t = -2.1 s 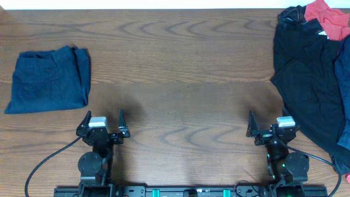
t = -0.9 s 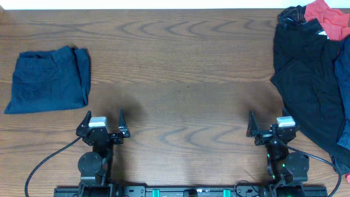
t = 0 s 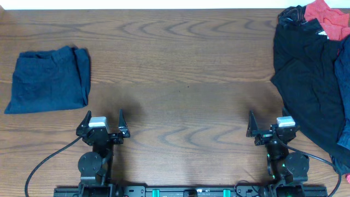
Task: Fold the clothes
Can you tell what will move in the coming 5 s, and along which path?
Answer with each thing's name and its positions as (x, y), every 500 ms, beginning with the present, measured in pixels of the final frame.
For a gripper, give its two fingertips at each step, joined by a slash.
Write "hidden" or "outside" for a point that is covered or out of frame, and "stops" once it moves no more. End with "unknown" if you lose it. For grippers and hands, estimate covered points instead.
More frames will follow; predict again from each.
navy blue shorts: (345, 90) (345, 90) (345, 90) (345, 90) (345, 90) (345, 90) (345, 89) (342, 86) (300, 78) (236, 69) (213, 72)
robot's left gripper: (92, 111)/(121, 110) (92, 111)/(121, 110) (94, 113)/(122, 111) (90, 105)/(120, 102) (93, 104)/(122, 102) (93, 104)/(122, 102) (93, 104)/(122, 102) (93, 104)/(122, 102) (93, 104)/(122, 101) stops
robot's right gripper: (251, 111)/(281, 108) (251, 111)/(281, 108) (256, 111)/(286, 111) (265, 98)/(298, 101) (298, 86)/(330, 97) outside (348, 112)/outside outside (298, 57)/(298, 57) (230, 87)/(230, 87) (198, 72)/(212, 67)

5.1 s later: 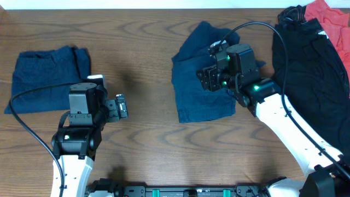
navy blue shorts: (209, 73) (209, 73) (209, 73) (205, 82) (181, 89) (170, 91) stops
robot's left gripper: (93, 101)/(122, 99) (124, 97)/(148, 95) (172, 101)/(193, 103) (185, 118)/(186, 118) (108, 96)/(129, 88) (139, 133)/(159, 124) (143, 145)/(159, 130) (146, 143)/(158, 129) (150, 141)/(161, 126) (157, 131)/(158, 130) (159, 120)/(159, 120)
robot's right gripper: (197, 72)/(214, 67) (253, 81)/(277, 84) (278, 93)/(304, 101) (278, 94)/(304, 102) (261, 90)/(286, 95) (246, 86)/(270, 88) (246, 86)/(269, 88) (245, 86)/(269, 88) (245, 86)/(269, 88) (245, 86)/(269, 88) (236, 79)/(258, 76)

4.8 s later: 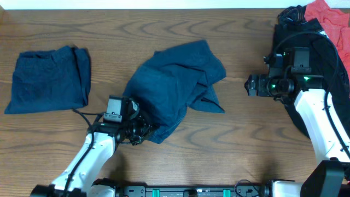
navy blue shorts: (171, 89) (172, 90) (172, 90) (175, 90) (192, 91) (205, 95) (203, 93) (195, 87) (184, 82) stops
robot's left gripper: (158, 127)/(159, 127) (154, 106)/(154, 106) (139, 99)/(140, 99) (138, 99)/(139, 99) (135, 89)/(136, 89) (129, 87)/(130, 87) (122, 87)/(123, 87) (136, 48)/(137, 48) (105, 65)/(128, 57) (120, 98)/(143, 90) (125, 102)/(147, 97)
robot's right gripper: (246, 84)/(268, 86) (216, 72)/(237, 67) (209, 78)/(228, 73) (220, 77)/(220, 77) (276, 45)/(276, 45) (318, 68)/(318, 68) (340, 56)/(340, 56) (288, 36)/(288, 36) (256, 42)/(281, 47) (226, 92)/(248, 91) (214, 115)/(233, 111)

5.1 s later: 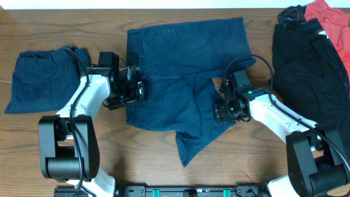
navy blue shorts: (184, 80) (186, 80) (192, 81) (200, 89) (202, 91) (202, 91) (204, 90) stops
robot's left gripper: (125, 104)/(147, 98) (133, 112)/(140, 110) (137, 113)/(137, 113) (125, 122)/(125, 121) (137, 97)/(147, 93) (151, 99)/(159, 97) (153, 98)/(160, 97) (158, 101)/(164, 99) (160, 102)/(166, 100) (153, 100)/(160, 99) (155, 100)/(162, 99)
robot's right gripper: (215, 116)/(233, 113) (227, 117)/(227, 117) (243, 109)/(243, 109) (258, 112)/(258, 112) stops

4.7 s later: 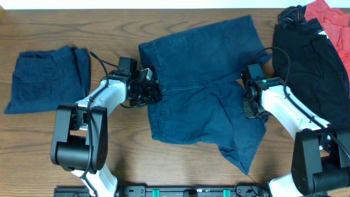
navy blue shorts: (207, 89) (207, 89) (208, 89) (209, 89) (210, 89) (206, 90) (198, 93) (195, 94) (194, 94) (199, 99) (207, 98)
robot's left gripper: (154, 100)/(161, 99) (155, 98)/(162, 97) (158, 96)/(165, 95) (161, 99)/(168, 98) (167, 100)/(169, 100) (159, 94)/(159, 94) (151, 93)/(151, 93) (147, 93)/(147, 93) (146, 95)/(147, 95) (141, 99)/(141, 99) (133, 97)/(133, 97)
robot's right gripper: (260, 113)/(260, 113) (260, 113)/(260, 113) (260, 113)/(260, 113) (260, 113)/(260, 113) (261, 113)/(261, 113) (260, 113)/(262, 113) (266, 123)/(270, 124) (254, 130)/(264, 133) (252, 118)/(252, 118) (268, 108)/(268, 108) (274, 106)/(275, 106)

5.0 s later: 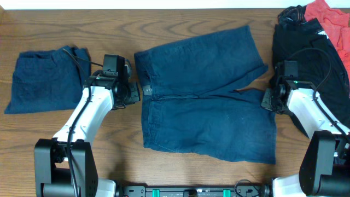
navy blue shorts: (207, 98) (207, 98) (207, 98) (197, 99) (194, 100) stops
robot's left gripper: (133, 97)/(133, 97) (143, 94)/(153, 92) (155, 104)/(157, 103) (142, 101)/(142, 101) (126, 110)/(145, 105) (114, 114)/(137, 107) (127, 142)/(142, 127) (130, 145)/(142, 131) (133, 141)/(136, 137) stops
robot's right gripper: (274, 106)/(275, 106) (269, 106)/(279, 109) (269, 107)/(279, 110) (269, 108)/(278, 111) (264, 120)/(275, 123) (260, 114)/(273, 118) (234, 132)/(246, 134) (231, 147)/(244, 150) (240, 157)/(252, 162) (231, 157)/(248, 174) (232, 161)/(241, 180)

